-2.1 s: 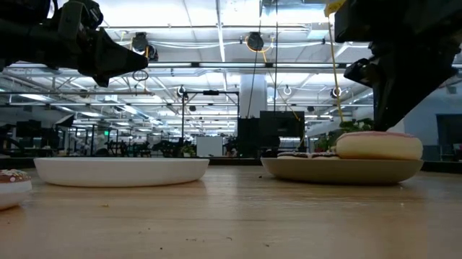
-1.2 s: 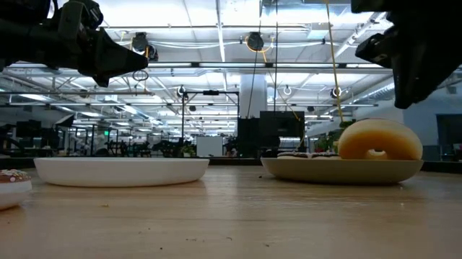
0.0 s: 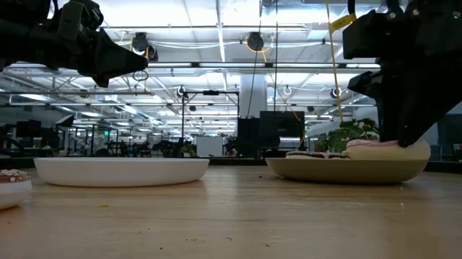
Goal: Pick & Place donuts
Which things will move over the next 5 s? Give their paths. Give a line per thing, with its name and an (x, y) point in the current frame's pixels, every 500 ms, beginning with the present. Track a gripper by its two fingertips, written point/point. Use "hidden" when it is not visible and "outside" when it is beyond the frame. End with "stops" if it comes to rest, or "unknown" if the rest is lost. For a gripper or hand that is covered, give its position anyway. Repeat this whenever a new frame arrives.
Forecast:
large pink-frosted donut: (388, 152) (388, 152) (389, 152) (384, 150) (387, 142) (393, 146) (398, 152) (395, 151) stops
robot's right gripper: (391, 146)/(380, 146) (395, 147)/(385, 147) (402, 147)/(380, 147) (382, 146)/(377, 146) (379, 133)/(379, 133) (388, 130)/(388, 130) (393, 148)/(391, 148) (396, 146)/(375, 143) (370, 71)/(346, 82) outside outside

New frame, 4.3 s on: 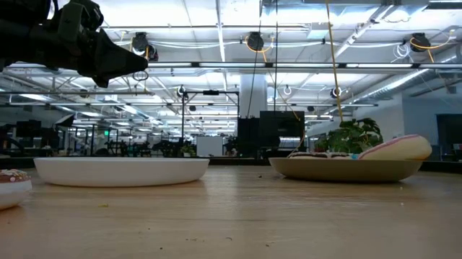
robot's left gripper: (150, 63)/(149, 61) (150, 63)/(149, 61) (149, 67)/(150, 66) (151, 70)/(151, 68) (152, 74)/(153, 73) (157, 63)/(157, 60) outside outside outside outside outside
robot's right gripper: outside outside (431, 11)/(431, 11) (390, 40)/(390, 40) (389, 43)/(389, 43) (389, 44)/(389, 44) (388, 42)/(388, 42) (389, 40)/(389, 40) (389, 43)/(389, 43) stops

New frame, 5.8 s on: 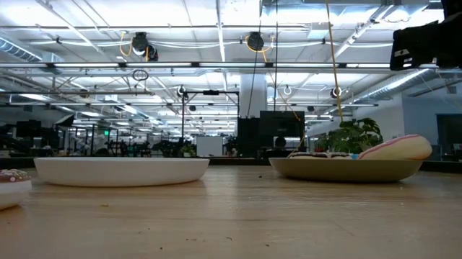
small blue-frosted donut: hidden hidden (2, 3) (102, 65) (158, 135) (154, 158) (165, 155) (163, 135) (163, 135) (169, 136) (166, 123)
robot's left gripper: outside outside outside (143, 70)/(142, 70) (164, 144)/(163, 144) (154, 167)/(152, 168) (155, 162)/(146, 167) (163, 137)/(155, 141) (161, 140)/(157, 141) (166, 139)/(144, 143) (155, 138)/(148, 140)

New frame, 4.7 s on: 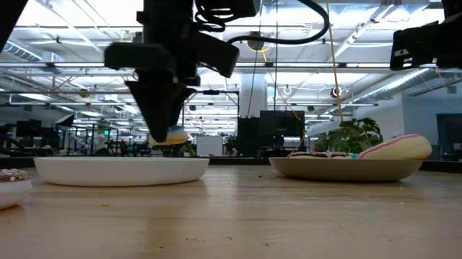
small blue-frosted donut: (168, 135) (164, 114) (160, 93) (154, 83) (144, 118) (133, 152) (128, 166) stops
robot's left gripper: (164, 139)/(156, 142) (145, 135)/(134, 139) (148, 133)/(127, 139) (156, 67)/(141, 58) (158, 102)/(148, 101) (163, 130)/(153, 133) (157, 70)/(145, 61) outside outside outside outside
robot's right gripper: (389, 48)/(389, 48) (373, 49)/(373, 49) (312, 64)/(312, 64) (258, 67)/(258, 67) (198, 87)/(198, 87) (171, 115)/(171, 115) (232, 61)/(232, 61) (347, 16)/(347, 16) (362, 18)/(362, 18) (363, 32)/(363, 32) (363, 33)/(363, 33)

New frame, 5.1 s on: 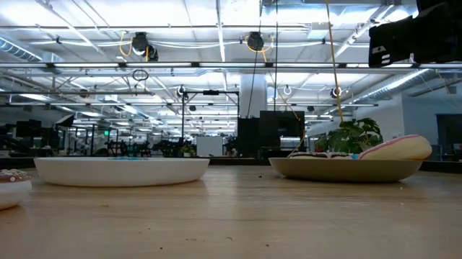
robot's left gripper: outside outside outside outside outside outside outside outside outside (132, 74)/(130, 74) (165, 151)/(164, 152)

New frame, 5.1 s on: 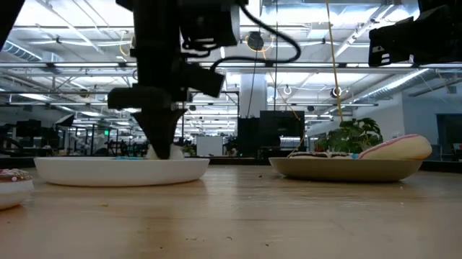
small white-frosted donut: (165, 154) (167, 158) (167, 163) stops
robot's left gripper: (164, 158)/(163, 159) (169, 158)/(164, 162) (175, 117)/(170, 117) (130, 26)/(113, 8) outside (9, 42)/outside outside outside outside outside outside
robot's right gripper: (363, 36)/(363, 36) (363, 36)/(363, 36) (363, 36)/(363, 36) (363, 36)/(363, 36) (364, 42)/(364, 42) stops

